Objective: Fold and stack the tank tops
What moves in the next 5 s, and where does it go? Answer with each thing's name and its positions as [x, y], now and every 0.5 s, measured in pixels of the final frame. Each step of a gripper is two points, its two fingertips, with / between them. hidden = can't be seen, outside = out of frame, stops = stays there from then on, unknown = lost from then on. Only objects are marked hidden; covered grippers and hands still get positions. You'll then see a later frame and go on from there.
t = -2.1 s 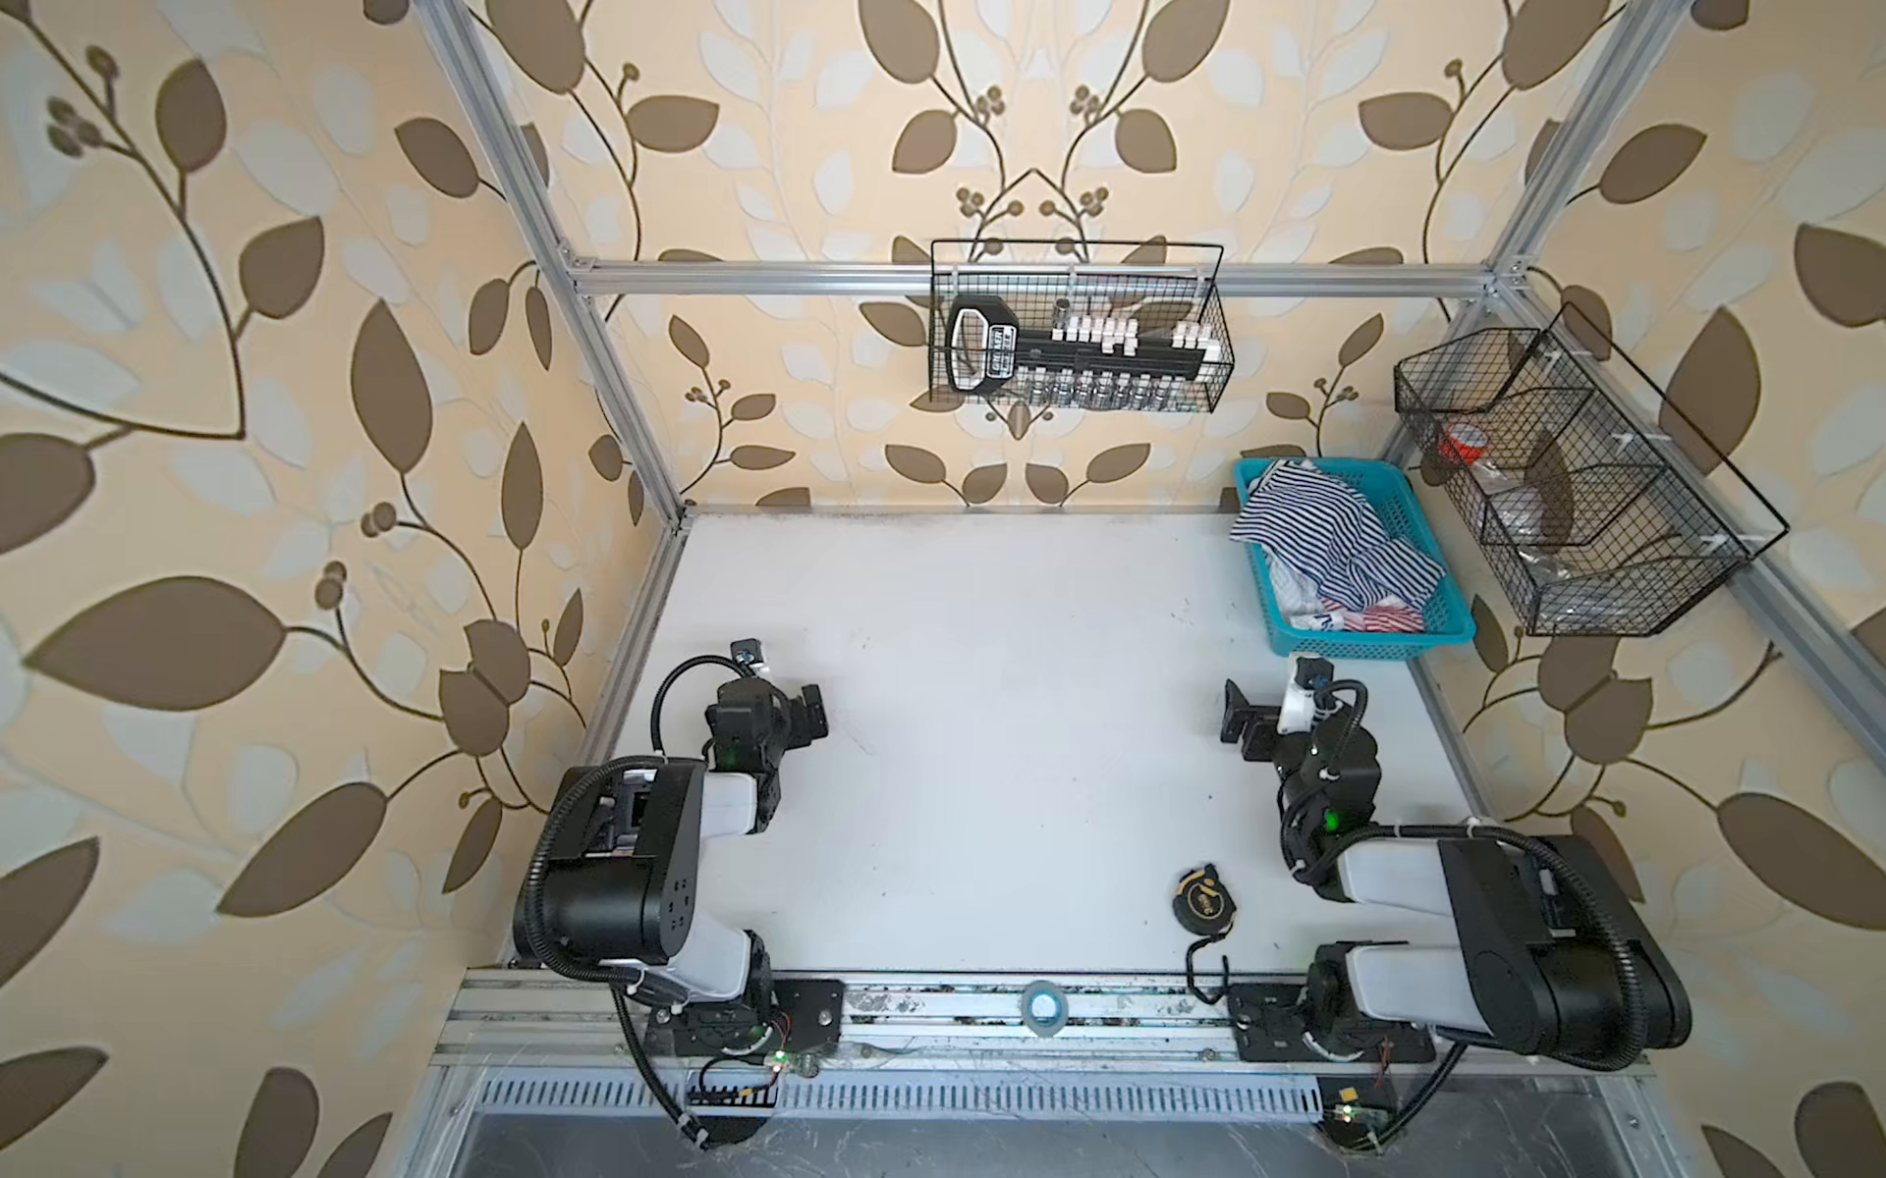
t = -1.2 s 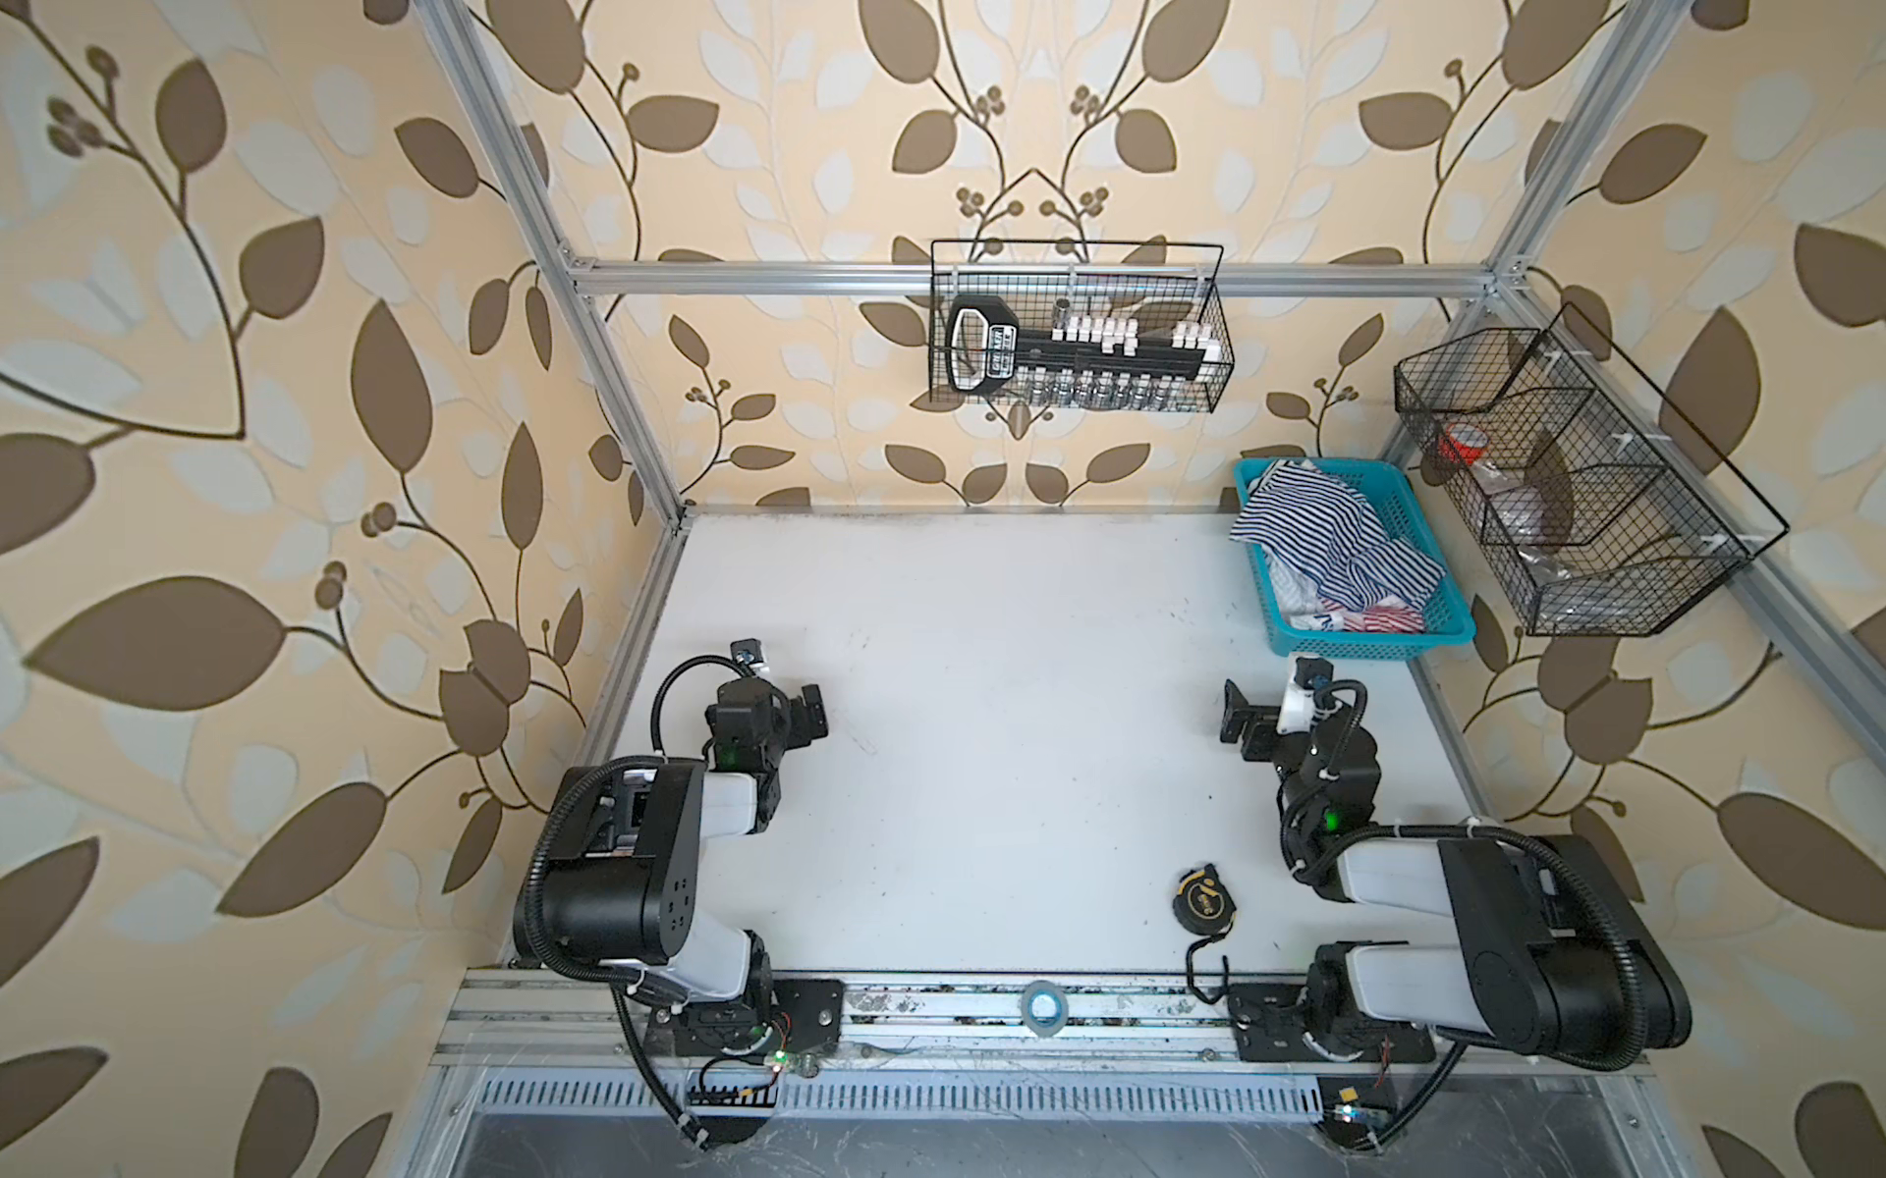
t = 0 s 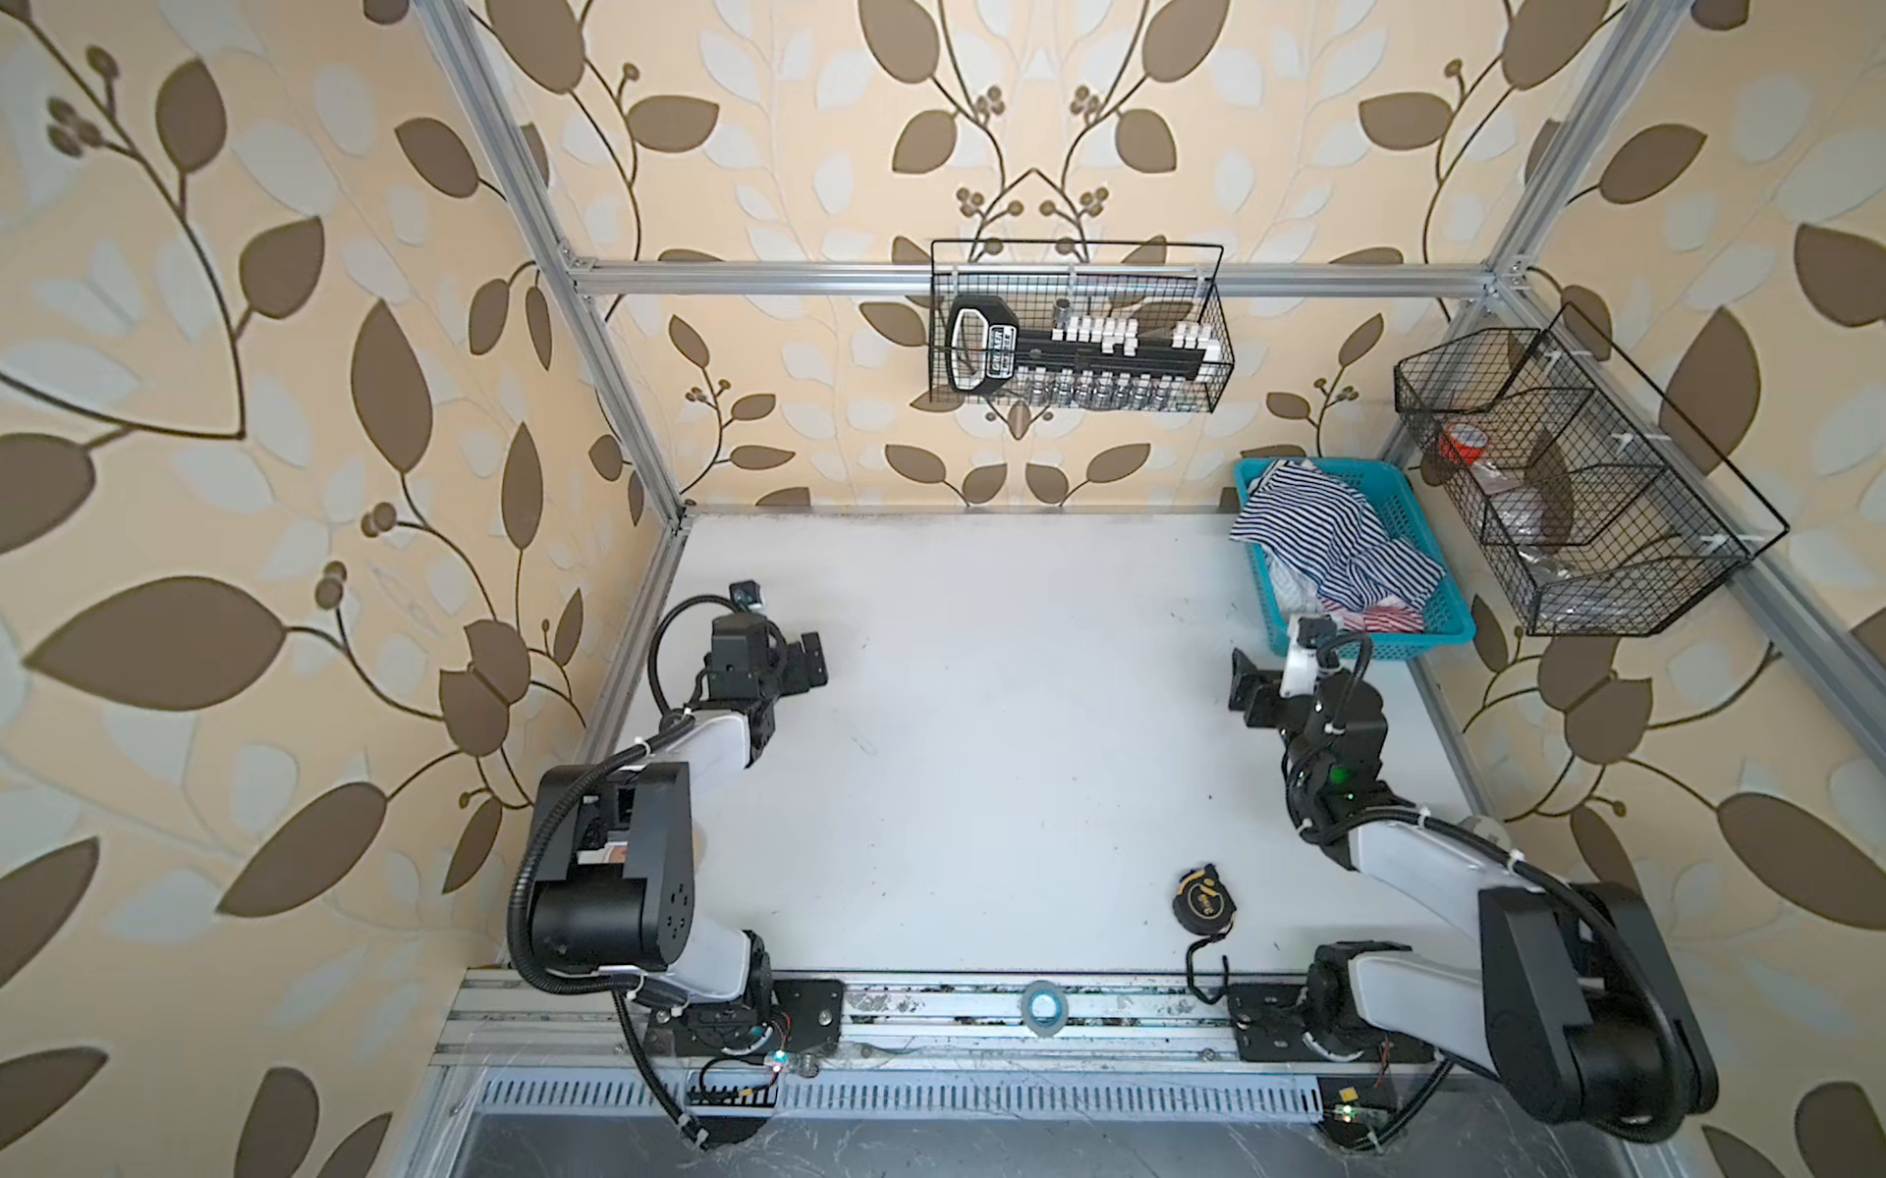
navy and white striped tank top: [1332, 536] [1332, 536] [1332, 536] [1332, 536] [1330, 535] [1326, 533] [1320, 540] [1309, 553] stops
robot's left gripper: [747, 653]/[814, 641] [891, 578]/[941, 569] [1007, 570]/[1049, 564] [1032, 584]/[1073, 577] [1033, 583]/[1074, 575] [1035, 589]/[1076, 581] [1043, 584]/[1081, 575] [1145, 562]/[1172, 546] [1207, 588]/[1236, 567] [1204, 593]/[1229, 564] [1205, 586]/[1219, 564]
robot's right gripper: [1238, 648]/[1302, 649] [1309, 525]/[1362, 533] [1297, 570]/[1330, 583] [1302, 545]/[1328, 560] [1307, 546]/[1328, 559] [1318, 561]/[1319, 562] [1330, 491]/[1331, 492] [1308, 505]/[1309, 505] [1282, 522]/[1283, 523] [1266, 525]/[1267, 526] [1259, 532]/[1260, 532]

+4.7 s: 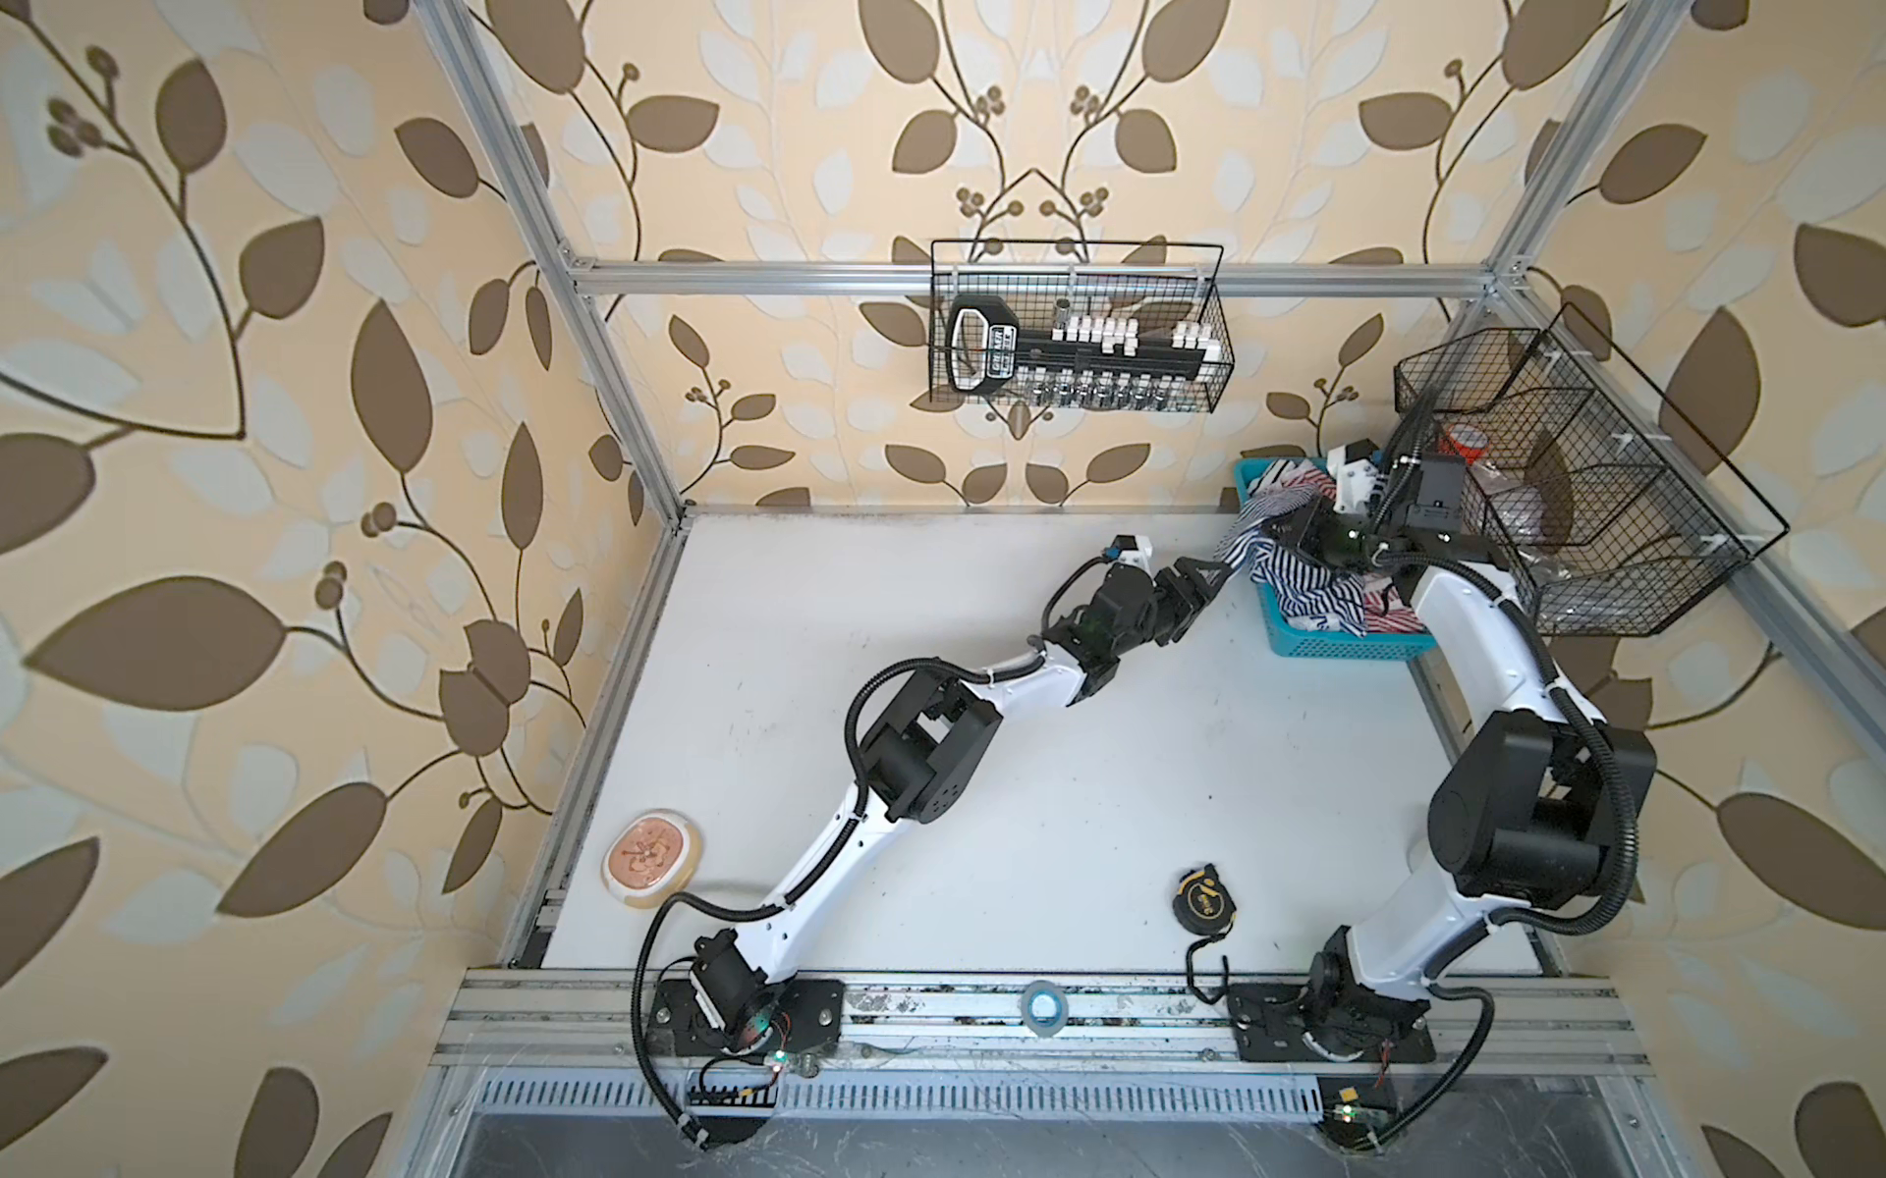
navy and white striped tank top: [1302, 560] [1298, 564] [1277, 560] [1252, 541] [1241, 530] [1188, 548] [1000, 609] [907, 655] [958, 680] [1002, 701] [1005, 698]
robot's left gripper: [1204, 592]/[1226, 564] [1205, 582]/[1213, 568] [1177, 581]/[1178, 580] [1170, 449]/[1170, 448] [1172, 422]/[1173, 422] [1135, 350]/[1136, 350] [1005, 331]/[1006, 331] [1062, 473]/[1063, 473] [1132, 596]/[1132, 596] [1054, 561]/[1055, 560] [1030, 557]/[1030, 557]
robot's right gripper: [1264, 524]/[1265, 524] [1257, 534]/[1258, 535] [1258, 530]/[1272, 541] [1275, 559]/[1289, 567] [1252, 635]/[1276, 647] [1216, 636]/[1248, 649] [1129, 628]/[1152, 634] [1136, 642]/[1159, 647] [1115, 689]/[1132, 690] [982, 759]/[1006, 752] [957, 763]/[981, 755]

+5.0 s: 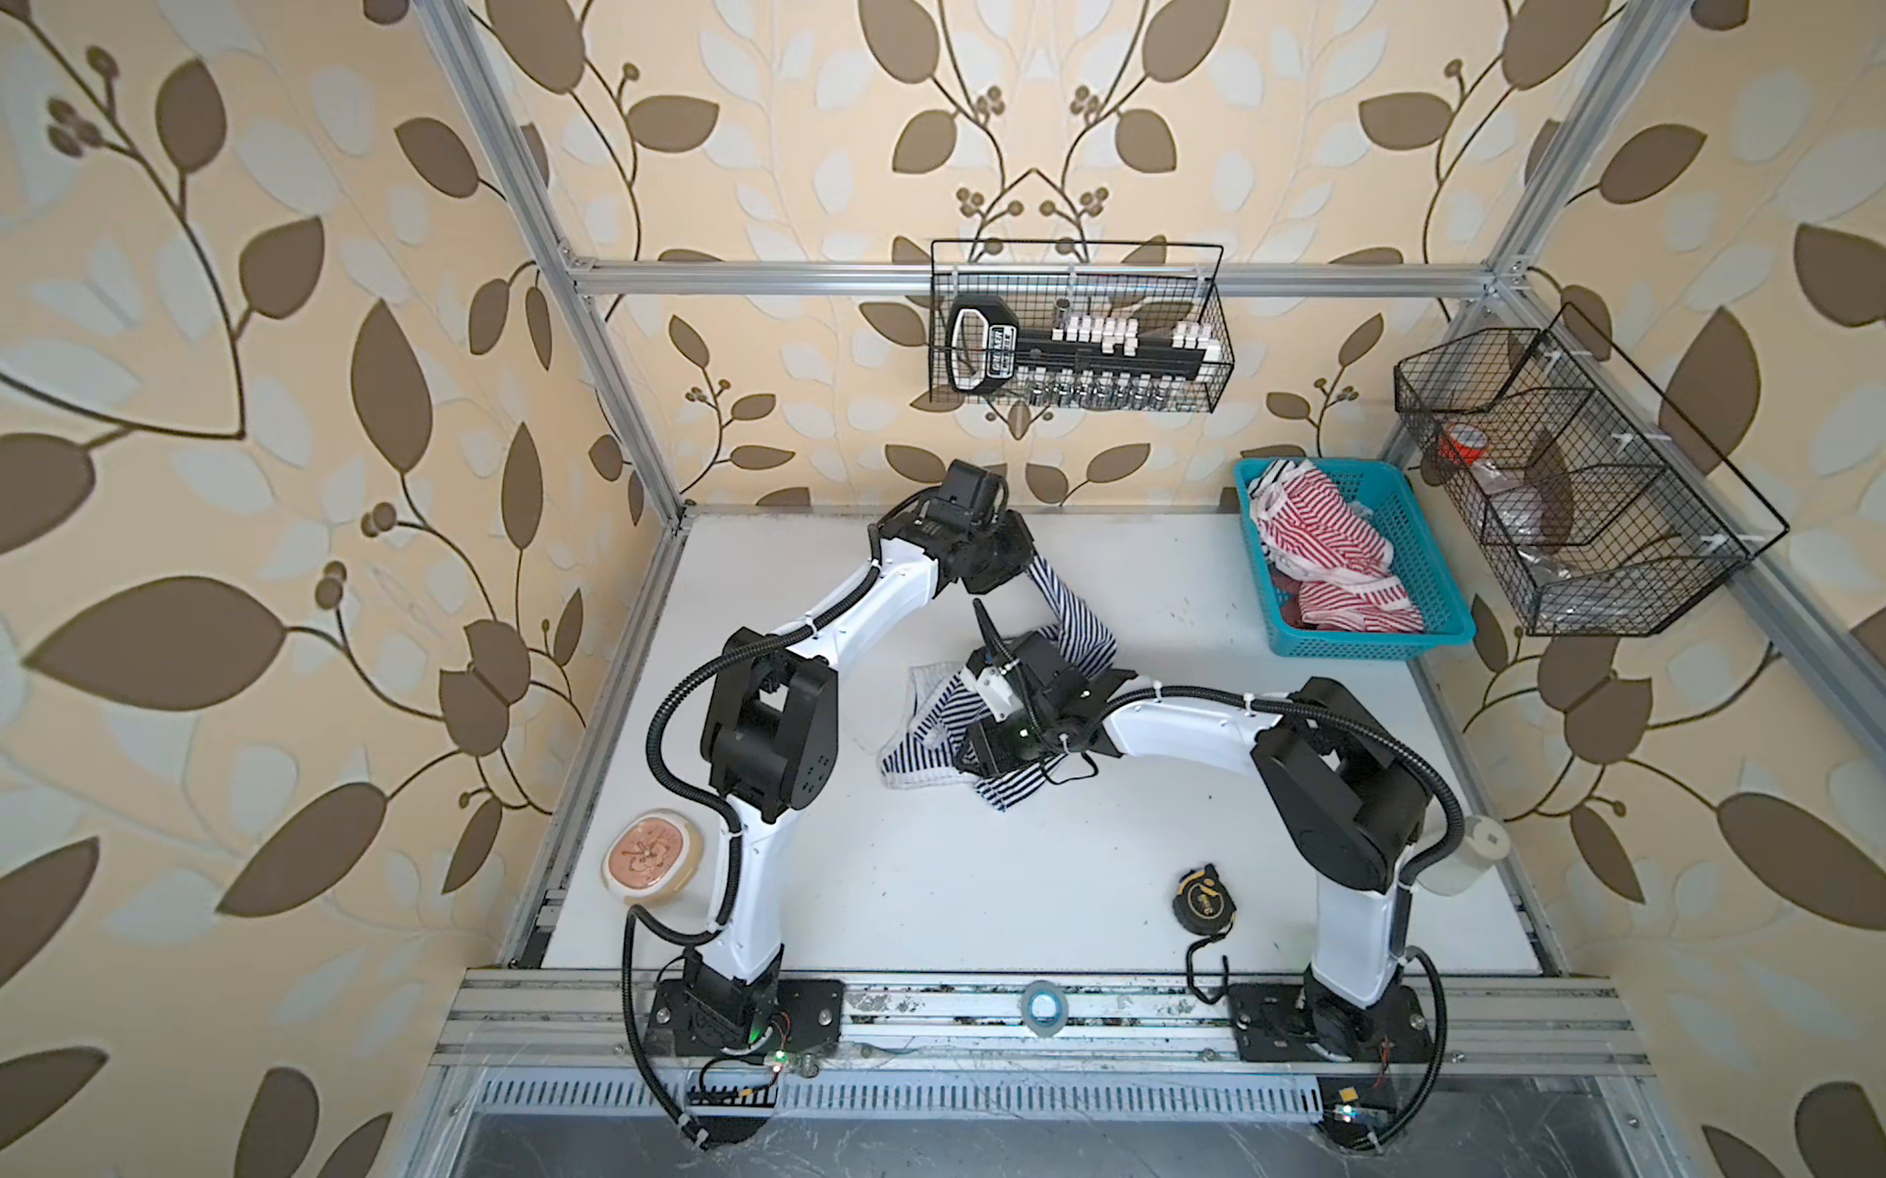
robot's left gripper: [1030, 557]/[1030, 557] [1015, 551]/[1016, 551] [950, 531]/[951, 530] [926, 600]/[927, 600] [927, 620]/[928, 620] [930, 621]/[931, 621] [930, 621]/[931, 621] [930, 621]/[931, 621] [930, 621]/[931, 621] [925, 588]/[925, 588] [850, 527]/[851, 527]
robot's right gripper: [957, 763]/[981, 755] [979, 761]/[980, 761] [1069, 669]/[1070, 668] [1145, 675]/[1146, 675] [1118, 661]/[1146, 664] [1110, 749]/[1129, 749] [1098, 750]/[1116, 750] [1100, 760]/[1118, 761] [1110, 767]/[1113, 768] [1149, 676]/[1150, 676] [1259, 561]/[1260, 561]

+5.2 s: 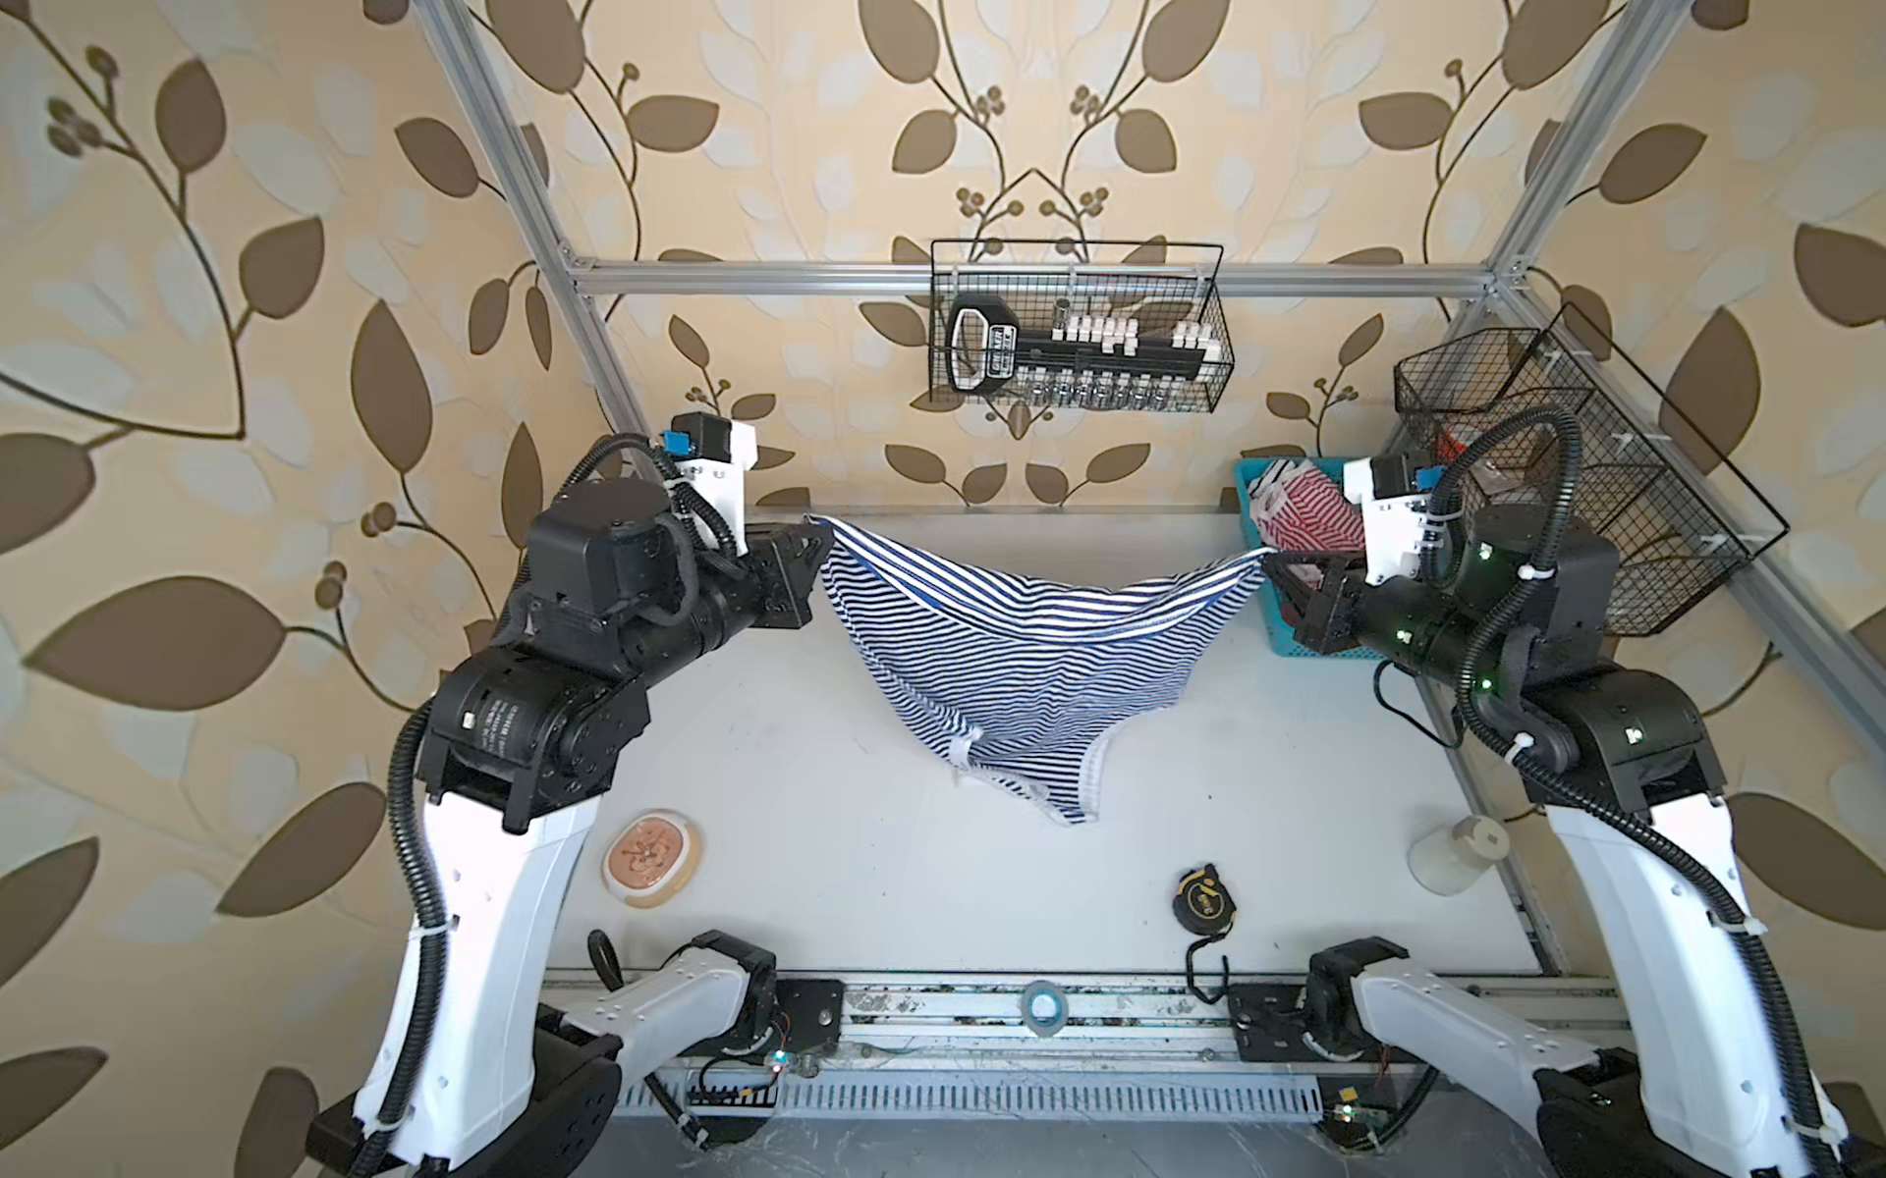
navy and white striped tank top: [1031, 657] [1037, 622] [1051, 488] [1020, 597] [982, 716] [993, 708] [984, 675] stops
robot's left gripper: [832, 534]/[833, 534] [881, 435]/[882, 435] [858, 395]/[859, 395] [811, 431]/[812, 431] [901, 481]/[902, 481] [924, 524]/[924, 523] [905, 513]/[906, 513] [891, 518]/[907, 494] [875, 513]/[884, 505] [892, 662]/[892, 661] [879, 666]/[879, 666]
robot's right gripper: [1264, 560]/[1265, 560] [1230, 443]/[1231, 443] [1252, 385]/[1252, 385] [1292, 476]/[1293, 475] [1160, 559]/[1160, 559] [1115, 596]/[1116, 596] [1145, 571]/[1145, 572] [1141, 560]/[1150, 582] [1098, 579]/[1100, 581] [1086, 689]/[1086, 689] [1090, 723]/[1091, 723]

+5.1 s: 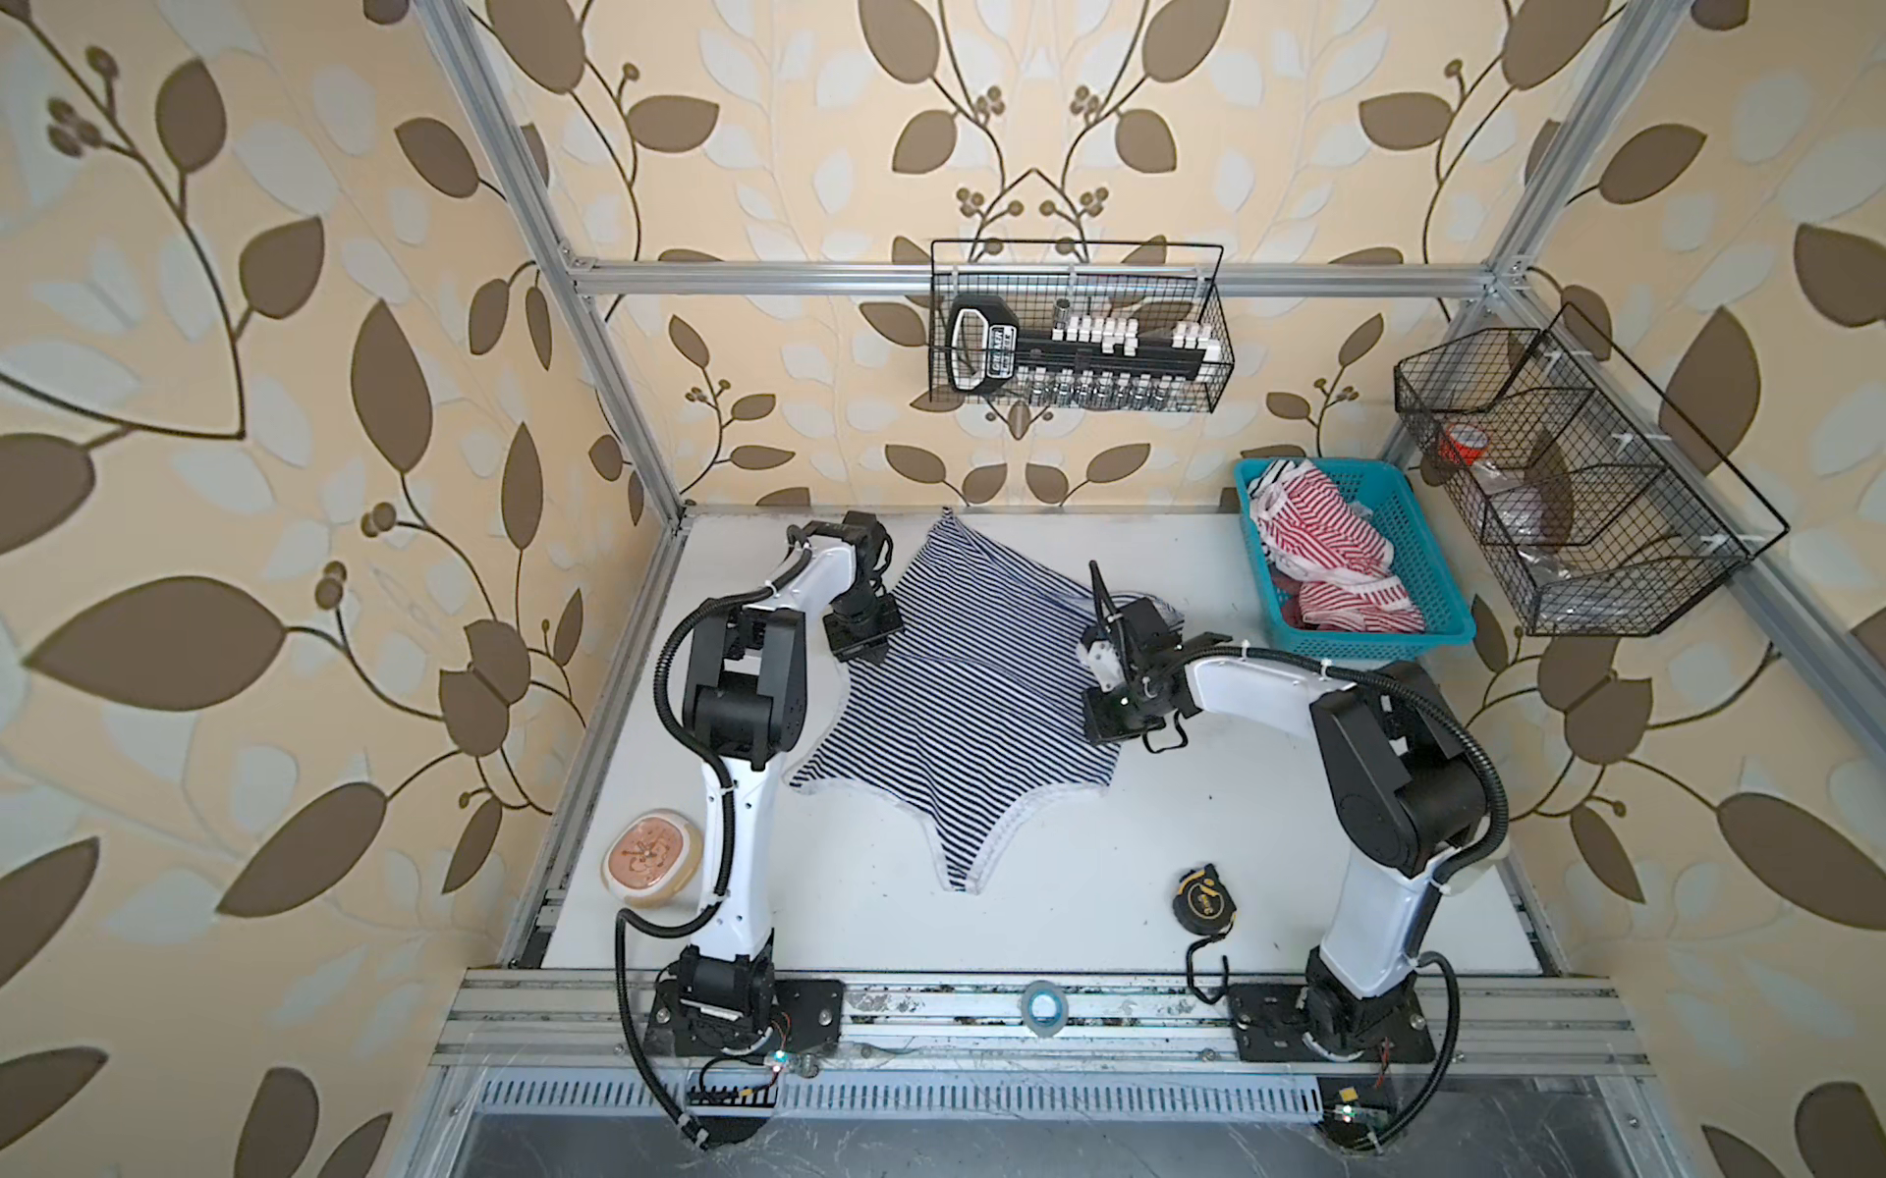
navy and white striped tank top: [978, 680] [964, 701] [952, 722] [952, 722] [952, 722] [954, 722] [958, 722] stops
robot's left gripper: [879, 660]/[879, 660] [884, 626]/[885, 626] [907, 589]/[908, 589] [894, 564]/[894, 564] [931, 686]/[931, 686] [922, 705]/[923, 705] stops
robot's right gripper: [1086, 736]/[1087, 736] [1002, 832]/[1009, 831] [940, 817]/[955, 820] [1059, 669]/[1083, 669] [1071, 696]/[1099, 690] [1074, 712]/[1093, 707] [1113, 701]/[1114, 701] [1155, 697]/[1173, 698] [1073, 690]/[1096, 684] [1103, 700]/[1112, 697] [1145, 690]/[1149, 690]

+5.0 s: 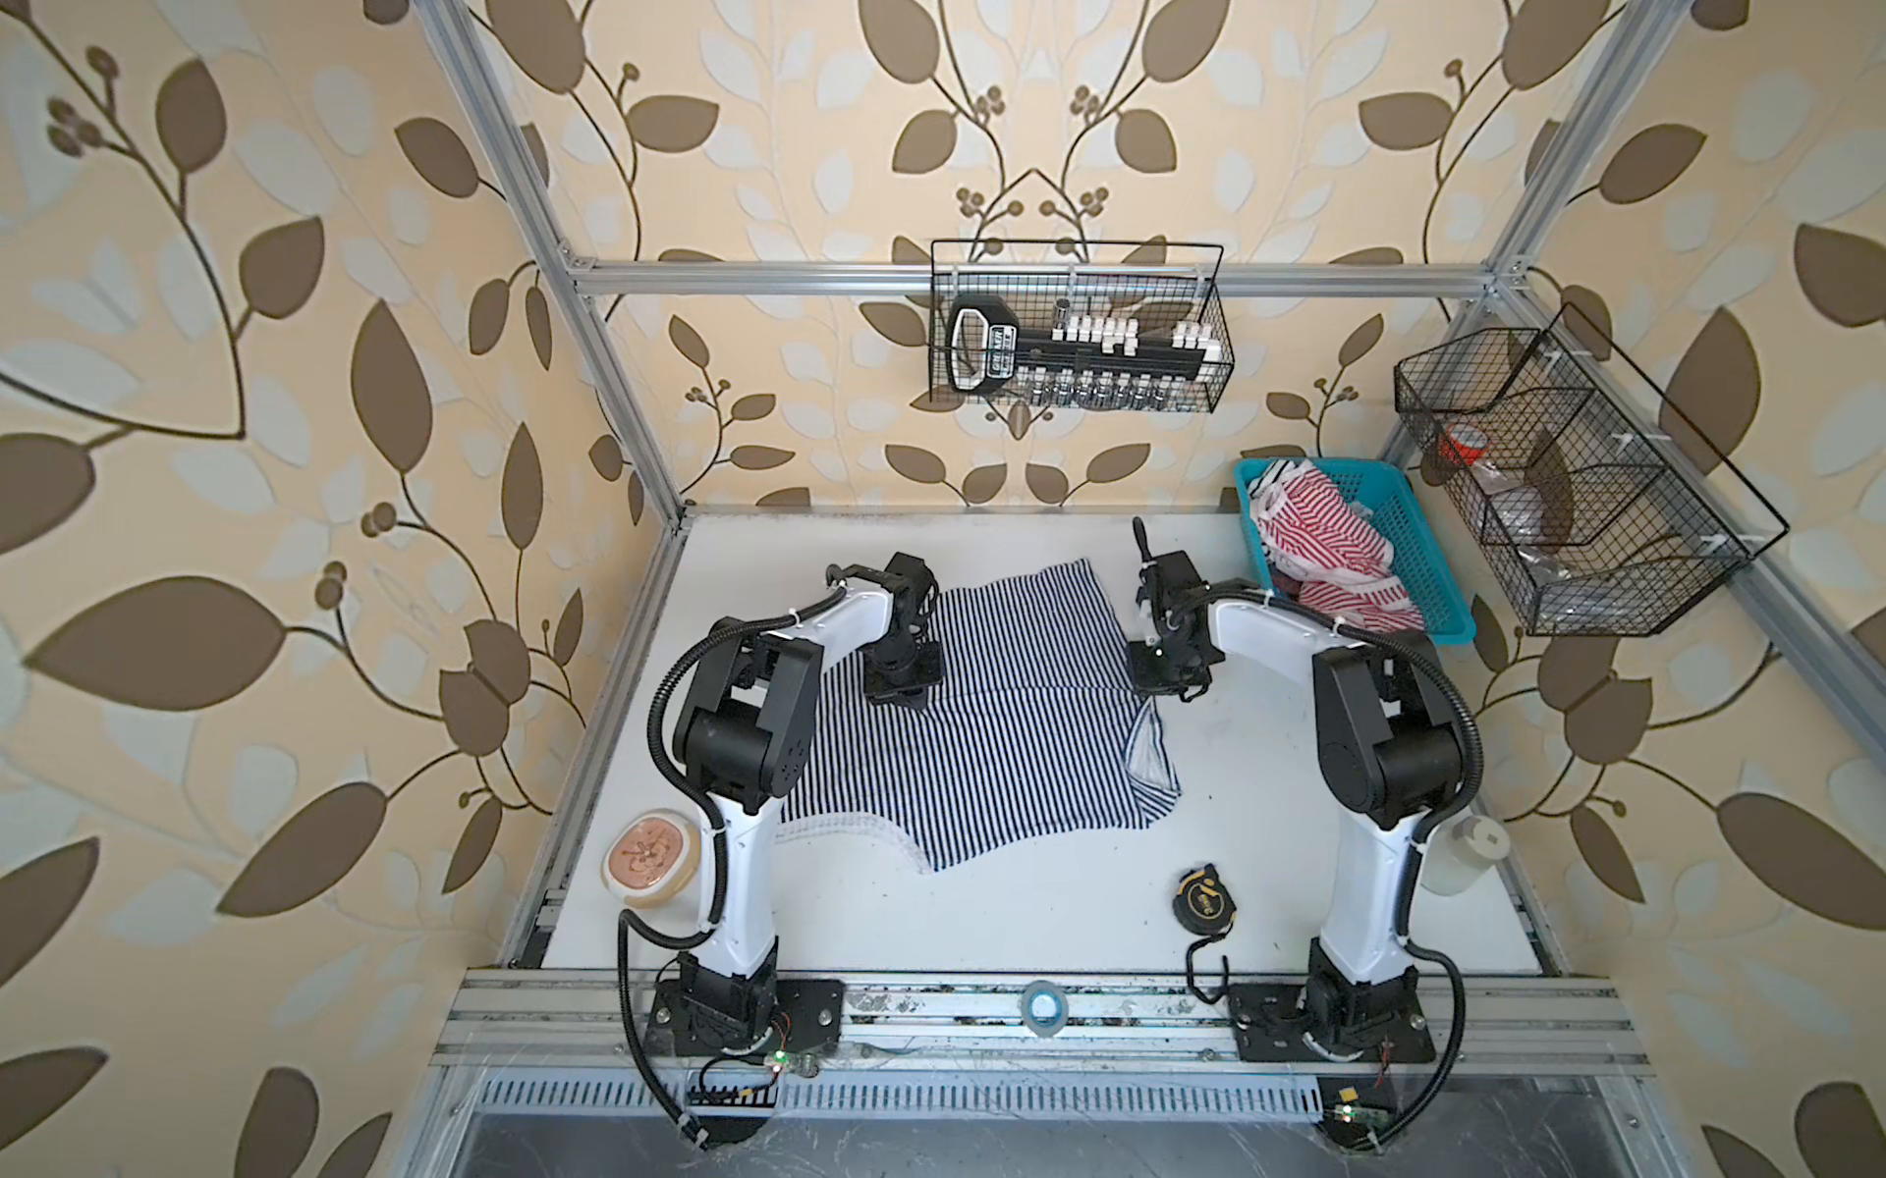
navy and white striped tank top: [970, 719] [970, 719] [970, 719] [970, 719] [975, 720] [978, 722] [978, 722] [978, 721] [978, 719] [993, 695] [1002, 689]
robot's left gripper: [919, 706]/[919, 706] [919, 706]/[919, 706] [919, 706]/[920, 706] [919, 706]/[920, 706] [920, 706]/[920, 706] [923, 706]/[923, 706] [932, 673]/[933, 673] [906, 646]/[907, 646] [906, 639]/[907, 639] [938, 612]/[938, 612] [947, 592]/[948, 592]
robot's right gripper: [1145, 690]/[1150, 690] [1172, 703]/[1194, 704] [1113, 749]/[1141, 742] [1151, 777]/[1157, 775] [1169, 792]/[1189, 790] [1202, 787]/[1227, 787] [1133, 675]/[1141, 675] [1081, 645]/[1082, 645] [1091, 648]/[1092, 648] [1115, 643]/[1116, 643] [1124, 635]/[1124, 635]

